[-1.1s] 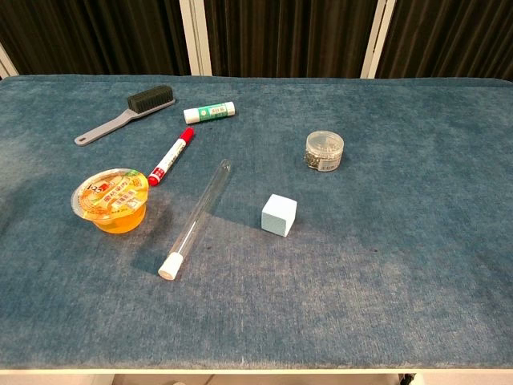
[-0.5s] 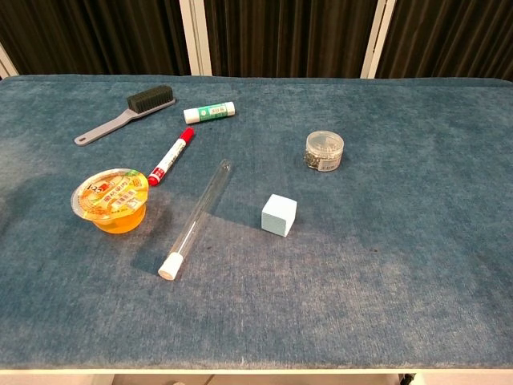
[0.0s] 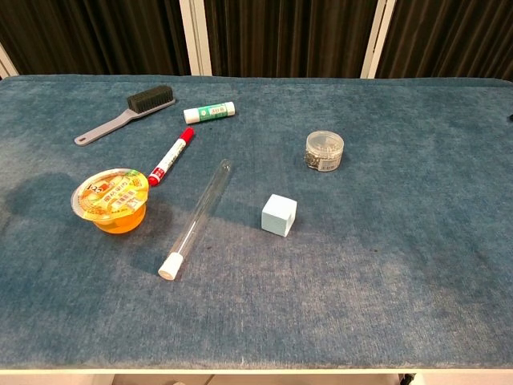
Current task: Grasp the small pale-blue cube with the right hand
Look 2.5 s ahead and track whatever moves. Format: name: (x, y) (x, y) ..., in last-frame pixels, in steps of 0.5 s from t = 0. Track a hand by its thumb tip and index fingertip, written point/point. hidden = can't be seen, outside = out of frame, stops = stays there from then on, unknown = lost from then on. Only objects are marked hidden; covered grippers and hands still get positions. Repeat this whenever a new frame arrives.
pale-blue cube: (279, 215) (279, 215) (279, 215) (276, 217) (267, 220) (260, 215)
right robot hand: outside (393, 215)/(353, 145) (331, 207)/(298, 154) (283, 218)/(253, 175) (271, 228)/(250, 194) (258, 224)/(248, 198)

